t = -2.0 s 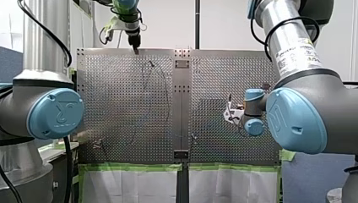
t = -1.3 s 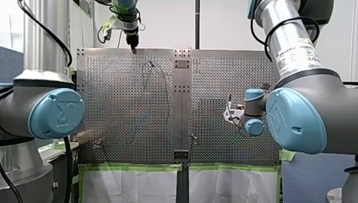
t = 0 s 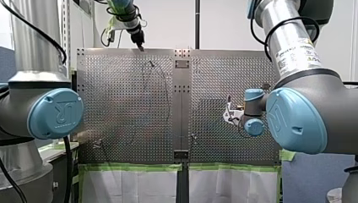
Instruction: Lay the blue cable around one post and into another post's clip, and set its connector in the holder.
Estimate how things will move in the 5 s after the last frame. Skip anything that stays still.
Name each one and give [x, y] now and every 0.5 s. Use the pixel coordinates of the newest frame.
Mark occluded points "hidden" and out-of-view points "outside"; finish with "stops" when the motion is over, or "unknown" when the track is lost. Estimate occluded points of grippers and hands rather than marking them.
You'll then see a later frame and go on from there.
robot's left gripper: [142, 43] [145, 48] [152, 71] [156, 89] [163, 115] [160, 128] [155, 152] [163, 146] [172, 131] [178, 136] [181, 125]
robot's right gripper: [240, 111] [240, 113] [239, 114] [237, 110] [229, 100] [216, 99] stops

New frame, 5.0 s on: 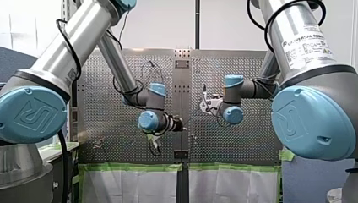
blue cable with connector: [173, 113] [173, 113] [174, 114] [175, 114] [176, 116] [178, 120] [179, 122] stops
robot's left gripper: [181, 125] [185, 128] [184, 119] [183, 120] [181, 131] [182, 140] [183, 147] [183, 146] [187, 143] [186, 141] [185, 141]
robot's right gripper: [216, 100] [216, 100] [217, 101] [224, 107] [232, 117] [234, 128] [235, 141] [237, 145] [238, 148] [239, 145] [239, 145]

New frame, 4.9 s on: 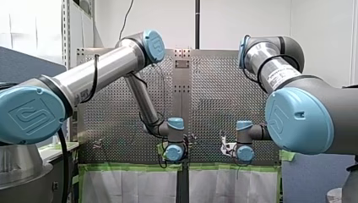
robot's right gripper: [239, 145] [239, 145] [241, 142] [244, 140] stops

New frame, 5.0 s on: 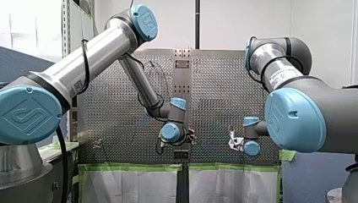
robot's left gripper: [192, 137] [192, 137] [192, 137] [192, 137] [189, 136] [178, 128] [164, 116] [159, 102] [151, 85] [142, 67] [146, 71]

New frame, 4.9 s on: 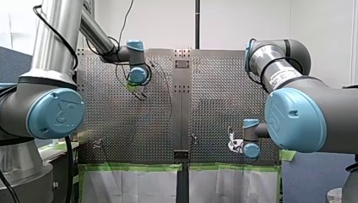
blue cable with connector: [183, 123] [183, 123] [183, 123] [183, 123] [182, 121] [182, 119] [184, 115] [188, 110] [192, 106] [196, 102] [199, 101]
robot's left gripper: [146, 69] [140, 73] [144, 74] [144, 78] [143, 79] stops
robot's right gripper: [246, 142] [246, 143] [246, 143] [246, 143] [245, 135] [245, 128] [241, 111] [242, 90] [249, 86] [259, 66] [263, 62]

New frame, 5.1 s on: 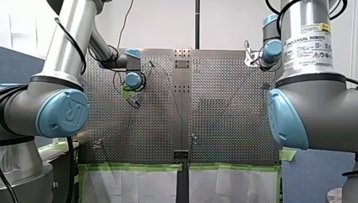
blue cable with connector: [199, 100] [200, 104] [201, 106] stops
robot's right gripper: [265, 66] [268, 82] [269, 89] [269, 85] [269, 86] [266, 85] [270, 86] [269, 88] [268, 86] stops

